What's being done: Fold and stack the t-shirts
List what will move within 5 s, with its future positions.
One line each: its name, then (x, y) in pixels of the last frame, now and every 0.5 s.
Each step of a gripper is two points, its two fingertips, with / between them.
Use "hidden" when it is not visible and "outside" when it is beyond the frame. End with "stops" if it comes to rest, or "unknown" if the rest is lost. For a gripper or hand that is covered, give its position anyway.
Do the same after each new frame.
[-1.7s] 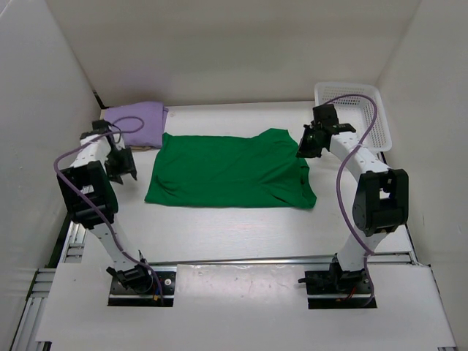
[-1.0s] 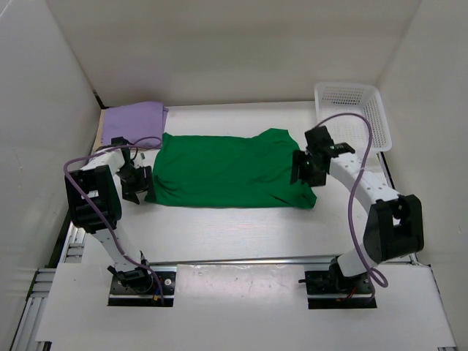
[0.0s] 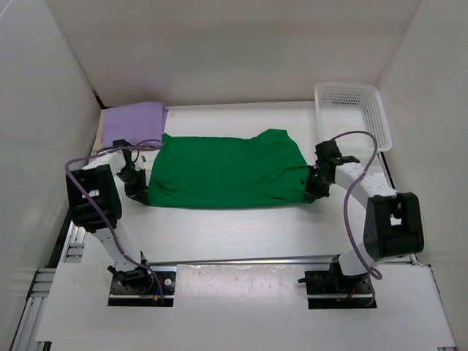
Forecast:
green t-shirt: (230, 172) (229, 175) (227, 178) (227, 178) (227, 180) (224, 197) (223, 203) stops
robot's left gripper: (147, 203)/(147, 203) (142, 215)/(143, 215) (135, 193)/(147, 191) (148, 190)/(159, 190) (146, 193)/(154, 194) (130, 212)/(147, 213) (197, 137)/(216, 144) (248, 198)/(256, 204) (253, 204)/(255, 206) (252, 198)/(252, 198) (253, 195)/(253, 195)
robot's right gripper: (306, 198)/(306, 198) (303, 200)/(309, 203) (302, 203)/(316, 210) (300, 199)/(311, 205) (306, 209)/(306, 209) (305, 239)/(305, 239) (304, 241)/(304, 241) (304, 241)/(304, 241) (304, 241)/(304, 241) (305, 236)/(312, 242) (304, 194)/(313, 198)

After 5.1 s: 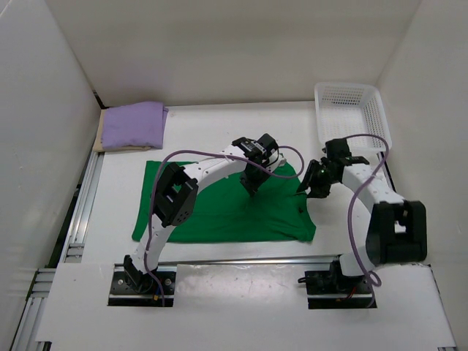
robot's left gripper: (253, 195)/(253, 195) (252, 196)/(252, 196) (252, 196)/(252, 196) (249, 192)/(249, 192) (243, 188)/(244, 189) (227, 179)/(242, 193) (131, 196)/(155, 202) (118, 238)/(143, 239) (118, 239)/(143, 239) (129, 233)/(153, 230) (147, 236)/(147, 236)
robot's right gripper: (298, 191)/(307, 195) (284, 193)/(293, 197) (287, 192)/(287, 192) (286, 175)/(286, 175) (287, 177)/(287, 177) (285, 171)/(298, 175) (301, 226)/(318, 234) (303, 229)/(314, 235) (305, 223)/(314, 228) (306, 222)/(315, 228) (307, 222)/(307, 222)

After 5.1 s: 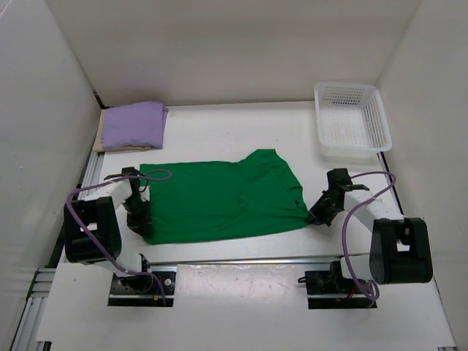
green t-shirt: (222, 199) (227, 210) (229, 216) (229, 217) (229, 217) (229, 218) (229, 221) (228, 229) (228, 221) (229, 208) (228, 214)
robot's left gripper: (147, 236)/(147, 236) (141, 244)/(142, 244) (124, 247)/(146, 244) (129, 175)/(150, 171) (139, 174)/(158, 169) (157, 178)/(158, 178) (151, 178)/(151, 178) (142, 203)/(142, 203) (146, 198)/(146, 198) (149, 169)/(149, 169) (147, 186)/(147, 186)
robot's right gripper: (308, 223)/(308, 223) (317, 242)/(317, 242) (313, 239)/(326, 251) (288, 155)/(302, 163) (277, 163)/(291, 170) (282, 169)/(283, 170) (285, 170)/(285, 170) (298, 211)/(298, 211) (299, 205)/(299, 205) (292, 156)/(292, 156) (297, 189)/(297, 189)

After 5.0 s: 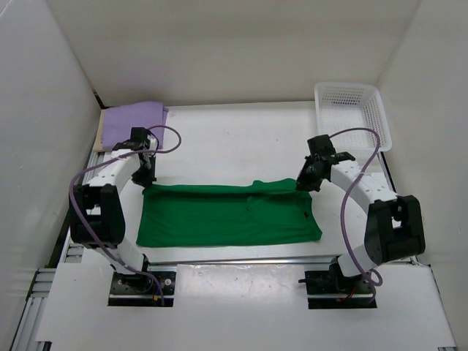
robot's left gripper: (147, 186)/(147, 186) (142, 202)/(149, 202) (153, 187)/(159, 187) (151, 211)/(155, 212) (169, 165)/(187, 170) (212, 198)/(225, 208) (183, 196)/(198, 205) (138, 210)/(157, 215) (126, 212)/(146, 214) (133, 218)/(143, 219) (136, 220)/(141, 220)
robot's right gripper: (297, 188)/(297, 188) (294, 200)/(294, 200) (294, 202)/(294, 202) (294, 204)/(294, 204) (289, 205)/(294, 207) (291, 205)/(299, 209) (292, 211)/(295, 213) (295, 208)/(300, 210) (292, 207)/(297, 209) (295, 208)/(295, 208) (298, 202)/(305, 205)

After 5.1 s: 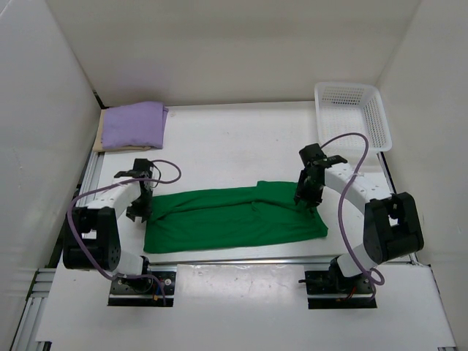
green t-shirt: (234, 217) (234, 217) (234, 217) (234, 219) (234, 220) (234, 218) (234, 219) (233, 222) (233, 223) (232, 220) (222, 209)
robot's left gripper: (135, 220)/(141, 220) (141, 200)/(150, 201) (147, 202)/(155, 203) (148, 204)/(155, 204) (145, 203)/(155, 204) (170, 191)/(183, 195) (180, 205)/(190, 209) (174, 207)/(187, 214) (170, 207)/(185, 216) (148, 201)/(168, 206) (122, 220)/(143, 217)
robot's right gripper: (297, 203)/(306, 206) (272, 182)/(272, 182) (229, 193)/(229, 193) (234, 207)/(234, 207) (236, 208)/(236, 208) (242, 194)/(242, 194) (247, 204)/(247, 204) (251, 204)/(251, 204) (260, 201)/(260, 201) (291, 206)/(291, 206) (272, 172)/(272, 172)

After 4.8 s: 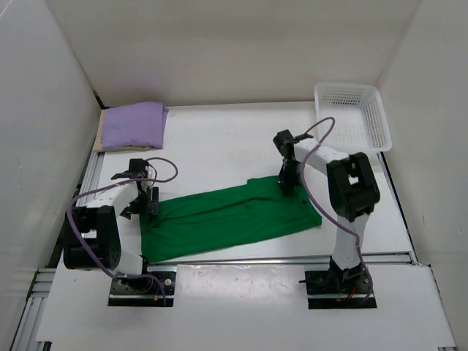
green t-shirt: (230, 217) (209, 193) (208, 193) (211, 184) (214, 175) (214, 175) (214, 175) (217, 176) (225, 180) (231, 186) (231, 186)
robot's left gripper: (130, 218)/(150, 218) (114, 209)/(138, 204) (115, 207)/(138, 200) (113, 208)/(136, 202) (109, 191)/(133, 184) (95, 185)/(122, 177) (95, 200)/(123, 191) (96, 205)/(124, 196) (127, 199)/(152, 197) (182, 211)/(200, 224) (181, 245)/(197, 252)
robot's right gripper: (286, 194)/(286, 194) (251, 137)/(252, 137) (272, 160)/(272, 160) (263, 149)/(263, 149) (252, 119)/(258, 124) (239, 190)/(253, 196) (204, 233)/(215, 240) (198, 240)/(198, 240) (240, 249)/(240, 249) (251, 251)/(260, 252) (252, 252)/(262, 252)

